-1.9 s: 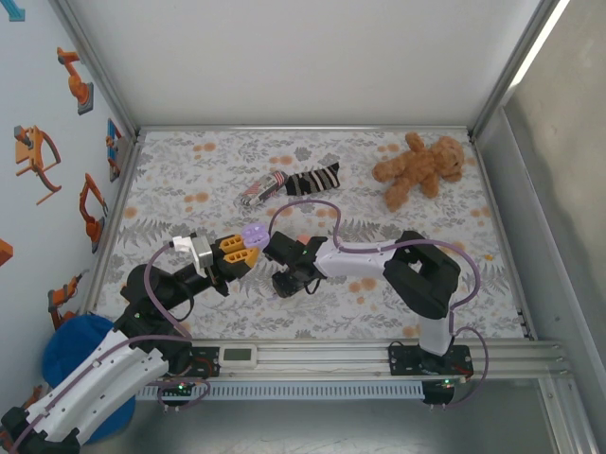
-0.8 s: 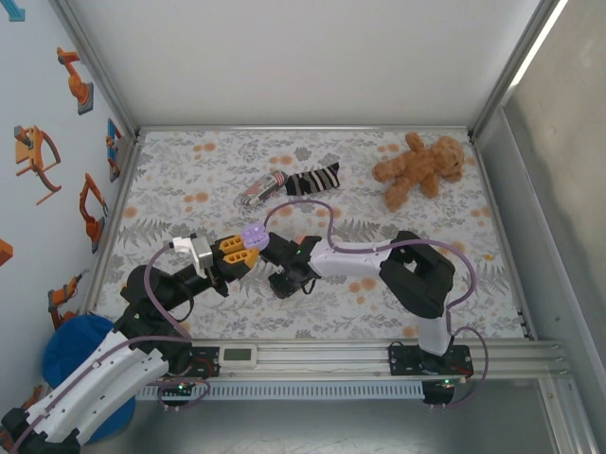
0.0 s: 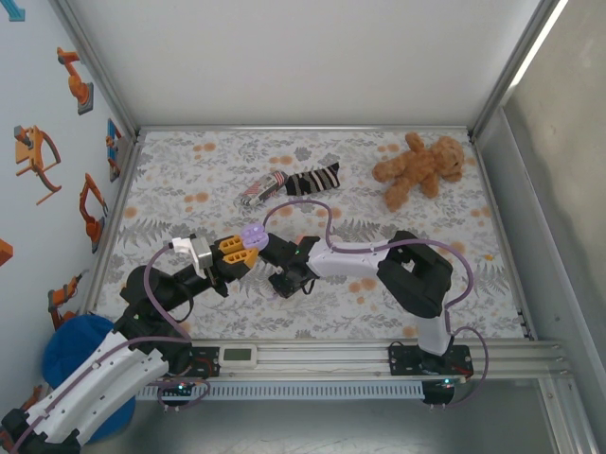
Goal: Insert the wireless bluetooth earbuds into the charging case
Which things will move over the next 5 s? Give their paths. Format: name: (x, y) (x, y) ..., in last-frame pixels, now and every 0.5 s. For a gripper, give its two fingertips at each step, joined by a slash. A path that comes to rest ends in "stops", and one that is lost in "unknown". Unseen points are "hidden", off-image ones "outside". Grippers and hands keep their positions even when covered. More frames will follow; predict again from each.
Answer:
purple charging case: (254, 237) (255, 237) (257, 235) (265, 226) (275, 212) (280, 206) stops
robot's left gripper: (251, 243)/(254, 249) (252, 241)/(255, 247) (254, 240)/(257, 246) (261, 237)/(264, 243) (273, 218)/(276, 224) (279, 211)/(282, 216) stops
robot's right gripper: (282, 289)/(287, 285) (283, 284)/(288, 280) (287, 265)/(292, 262) (302, 227)/(308, 224) (307, 194)/(313, 190) (298, 187)/(304, 183) (287, 191)/(293, 187) (285, 195)/(290, 192) stops

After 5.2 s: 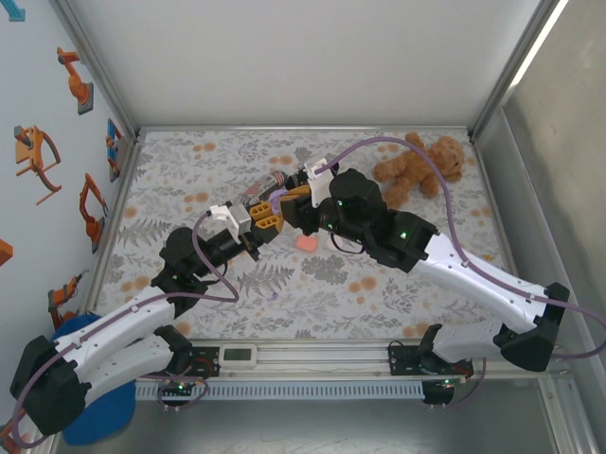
purple charging case: (280, 203) (280, 203) (276, 202) (260, 206) (247, 212) stops
purple earbud: hidden hidden (280, 201) (264, 205) (251, 211) stops
robot's left gripper: (279, 209)/(283, 215) (279, 209)/(283, 215) (274, 209)/(278, 215) (256, 213)/(260, 218) (242, 218)/(247, 223) stops
robot's right gripper: (281, 200)/(290, 195) (281, 199)/(302, 185) (299, 205)/(334, 184) (307, 239)/(339, 220) (288, 277)/(305, 265) (280, 292)/(292, 284) (278, 296)/(289, 288) (276, 295)/(286, 288) (274, 294)/(284, 287) stops

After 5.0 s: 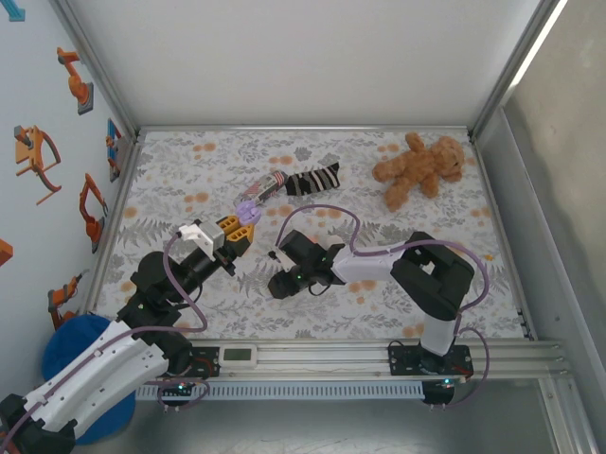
robot's right gripper: (272, 290)/(281, 285) (269, 288)/(279, 283) (264, 280)/(277, 273) (255, 293)/(272, 281) (262, 297)/(278, 282) (267, 298)/(282, 283) (268, 297)/(283, 281) (264, 294)/(279, 284) (263, 294)/(275, 286) stops

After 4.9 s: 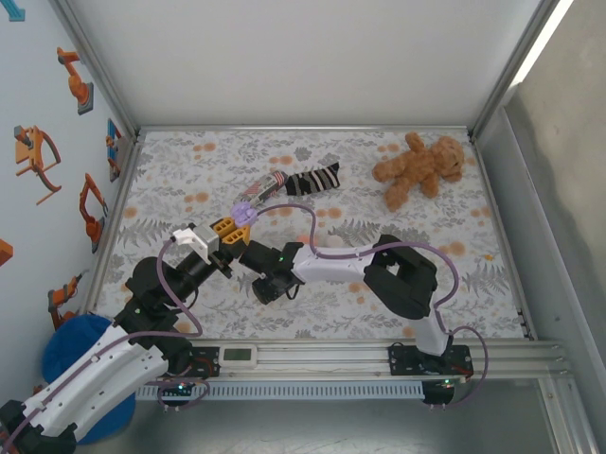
purple charging case: (243, 214) (243, 214) (242, 215) (242, 215) (243, 215) (252, 214) (263, 215) hidden hidden hidden hidden
purple earbud: (247, 214) (247, 214) (246, 215) (246, 215) (247, 215) (256, 214) (267, 215) hidden hidden hidden hidden
robot's left gripper: (241, 221)/(246, 226) (240, 221)/(245, 226) (240, 221)/(245, 226) (240, 221)/(245, 226) (240, 221)/(245, 226) (250, 220)/(255, 225) (265, 221)/(269, 226) (276, 225)/(279, 230) (281, 229)/(284, 234) stops
robot's right gripper: (263, 295)/(274, 287) (264, 295)/(274, 287) (267, 293)/(273, 288) (268, 292)/(273, 289) (273, 292)/(277, 288) (286, 260)/(291, 256) (302, 227)/(307, 221) (287, 220)/(291, 213) (277, 222)/(280, 214) stops

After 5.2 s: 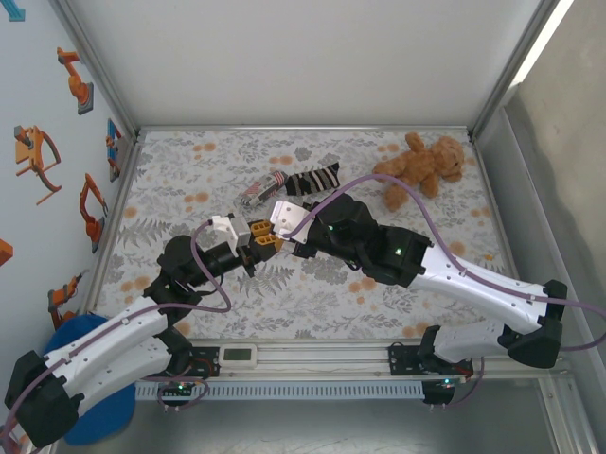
purple charging case: hidden hidden hidden (286, 220) (286, 219) (287, 218) (287, 219) (287, 221) (287, 224) (287, 229) (289, 235)
robot's left gripper: (280, 229)/(283, 235) (280, 228)/(283, 234) (281, 229)/(283, 234) (283, 228)/(285, 234) (284, 225)/(286, 231) (284, 226)/(287, 231) (284, 226)/(287, 231) (283, 226)/(285, 232) (283, 227)/(286, 233) (282, 234)/(284, 240) (285, 240)/(287, 247)
robot's right gripper: (276, 222)/(279, 214) (274, 226)/(278, 215) (278, 222)/(296, 190) (323, 194)/(353, 169) (311, 210)/(326, 194) (291, 224)/(301, 210) (281, 226)/(288, 211) (283, 226)/(289, 211) (292, 230)/(299, 211) (314, 251)/(319, 215) (300, 258)/(298, 227)

